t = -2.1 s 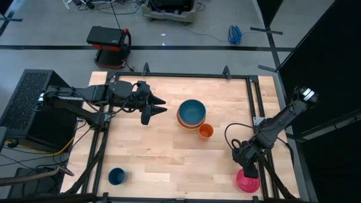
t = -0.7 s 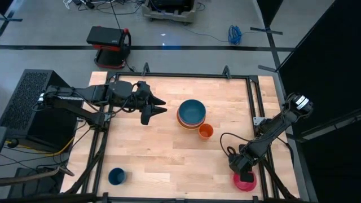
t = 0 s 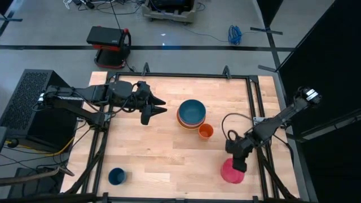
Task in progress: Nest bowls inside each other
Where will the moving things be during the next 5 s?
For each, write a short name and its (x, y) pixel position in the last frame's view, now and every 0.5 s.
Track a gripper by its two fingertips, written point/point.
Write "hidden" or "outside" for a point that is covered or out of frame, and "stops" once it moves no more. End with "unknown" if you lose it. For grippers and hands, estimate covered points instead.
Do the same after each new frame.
pink bowl: (232, 171) (212, 147) (207, 132) (202, 117) (197, 101) (200, 105) (197, 106) (196, 108) (195, 112) stops
robot's right gripper: (233, 163)/(233, 163) (214, 143)/(214, 143) (205, 114)/(205, 114) (202, 102)/(202, 102) (201, 97)/(201, 97) (203, 99)/(203, 99) (200, 100)/(200, 100) (200, 102)/(200, 102) (197, 105)/(197, 105) (195, 107)/(195, 106) (194, 109)/(196, 104)

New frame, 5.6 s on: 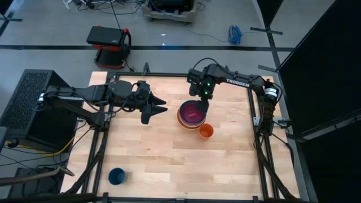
orange cup: (206, 131) (206, 131) (206, 131) (206, 131) (206, 131) (202, 134) (204, 140) (208, 149) (212, 159) (213, 167) (214, 175)
robot's right gripper: (198, 110)/(200, 105) (203, 111)/(205, 106) (206, 118)/(208, 114) (209, 129)/(212, 125) (209, 131)/(213, 127) (208, 131)/(211, 128) (208, 135)/(212, 131) (214, 141)/(218, 136) (216, 153)/(220, 150) (218, 164)/(222, 162) (222, 174)/(226, 173)

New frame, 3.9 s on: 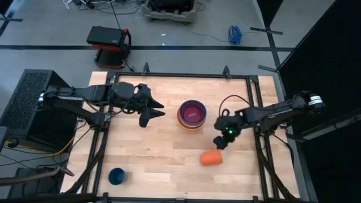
orange cup: (212, 158) (213, 166) (214, 173) (214, 182) (214, 181) (207, 176) (202, 176) (204, 183) (210, 190) (217, 189) (220, 186)
robot's left gripper: (164, 107)/(165, 114) (164, 107)/(165, 114) (164, 107)/(165, 114) (164, 107)/(165, 114) (164, 111)/(165, 118) (164, 122)/(165, 128) (165, 135)/(165, 141) (164, 141)/(164, 147) (164, 140)/(164, 147) (164, 140)/(164, 146) (170, 145)/(170, 152)
robot's right gripper: (215, 150)/(219, 147) (217, 162)/(221, 160) (222, 172)/(226, 171) (222, 184)/(226, 182) (220, 185)/(224, 183) (213, 177)/(216, 175) (211, 174)/(214, 172) (215, 179)/(218, 178) (214, 179)/(217, 177) (219, 181)/(221, 179) (217, 179)/(219, 177)

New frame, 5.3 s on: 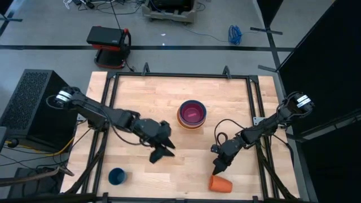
robot's left gripper: (176, 152)/(175, 159) (182, 168)/(181, 174) (185, 163)/(184, 169) (190, 156)/(189, 161) (180, 137)/(180, 142) (174, 130)/(174, 135) (167, 121)/(168, 126) (159, 111)/(160, 116) stops
robot's right gripper: (214, 176)/(216, 174) (213, 169)/(215, 167) (219, 169)/(220, 166) (221, 169)/(219, 166) (218, 172)/(217, 170) (217, 173)/(215, 170) (215, 175)/(210, 171) (217, 178)/(212, 175) (217, 179)/(212, 175) (215, 182)/(210, 179) (223, 183)/(220, 181)

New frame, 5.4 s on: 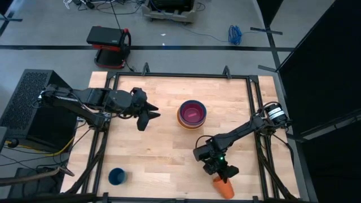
orange cup: (223, 187) (219, 178) (216, 155) (217, 135) (216, 119) (216, 115) (217, 117) stops
robot's left gripper: (158, 109)/(160, 115) (158, 109)/(160, 115) (158, 109)/(160, 115) (158, 109)/(160, 115) (158, 109)/(160, 115) (158, 109)/(160, 115) (159, 109)/(160, 115) (158, 109)/(160, 115) (158, 109)/(160, 115) (158, 109)/(159, 115) (147, 124)/(148, 129)
robot's right gripper: (225, 183)/(224, 183) (219, 172)/(219, 172) (217, 156)/(217, 156) (214, 136)/(214, 136) (217, 120)/(217, 120) (215, 117)/(215, 117) (216, 123)/(216, 123) (215, 124)/(215, 123) (215, 125)/(216, 121) (217, 121)/(218, 116) (214, 110)/(216, 106)

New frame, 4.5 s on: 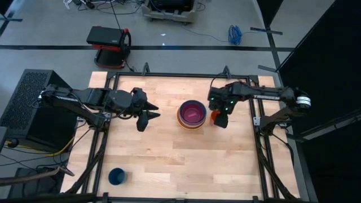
blue cup: (117, 176) (117, 176) (117, 176) (117, 176) (117, 176) (117, 176) (130, 157) (142, 137) (153, 119) (159, 109) (155, 105)
robot's left gripper: (158, 109)/(159, 115) (147, 124)/(148, 129) (124, 143)/(124, 149) (119, 158)/(118, 164) (120, 163)/(118, 174) (122, 165)/(120, 175) (123, 169)/(123, 171) (131, 158)/(131, 158) (148, 124)/(148, 124) (155, 104)/(155, 104) (152, 103)/(152, 103)
robot's right gripper: (217, 121)/(218, 116) (214, 110)/(216, 106) (215, 108)/(216, 104) (214, 107)/(216, 103) (215, 105)/(217, 102) stops

